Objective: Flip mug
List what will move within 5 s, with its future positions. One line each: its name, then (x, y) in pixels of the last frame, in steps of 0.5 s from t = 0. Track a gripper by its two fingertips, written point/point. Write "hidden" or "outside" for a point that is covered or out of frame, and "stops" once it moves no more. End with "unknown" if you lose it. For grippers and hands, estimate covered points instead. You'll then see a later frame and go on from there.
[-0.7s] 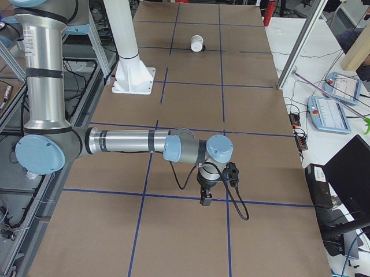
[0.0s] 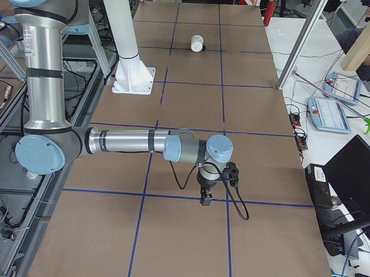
red bag: hidden (302, 6) (302, 8) (304, 11) (305, 15) stops
left gripper: outside outside outside outside (207, 10)/(210, 10) (207, 19)/(210, 16) (204, 27)/(208, 22) (200, 32)/(204, 26) (198, 36)/(201, 29) stops

